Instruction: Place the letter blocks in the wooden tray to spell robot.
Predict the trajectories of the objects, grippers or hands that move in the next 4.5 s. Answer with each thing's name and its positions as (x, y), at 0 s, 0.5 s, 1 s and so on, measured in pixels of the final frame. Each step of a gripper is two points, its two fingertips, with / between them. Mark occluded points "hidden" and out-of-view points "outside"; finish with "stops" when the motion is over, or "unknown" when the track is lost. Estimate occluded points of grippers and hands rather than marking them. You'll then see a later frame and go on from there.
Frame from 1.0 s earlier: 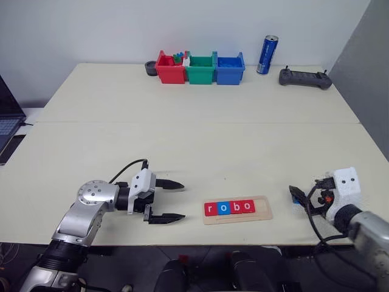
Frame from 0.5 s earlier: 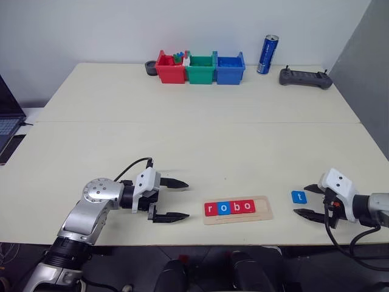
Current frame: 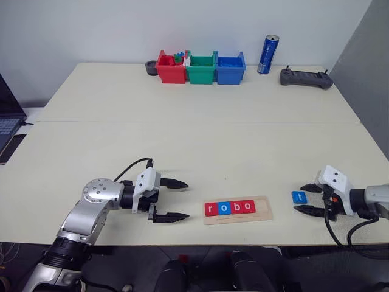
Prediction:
blue letter t block: (299, 197) (287, 200) (267, 208) (263, 206) stops
left gripper: (189, 186)/(190, 215) (187, 189)/(187, 218) (186, 189)/(186, 218) (187, 188)/(189, 217) (187, 188)/(189, 217) (187, 186)/(189, 215) (186, 186)/(188, 215) (184, 188)/(186, 217) (181, 188)/(182, 218) (179, 187)/(180, 218)
right gripper: (300, 189)/(293, 207) (289, 195)/(287, 208) (267, 201)/(270, 215) (263, 198)/(267, 215) (265, 197)/(269, 214) (274, 201)/(275, 207) (271, 205)/(271, 207) (268, 201)/(269, 210) (272, 190)/(275, 217) (274, 186)/(277, 219)

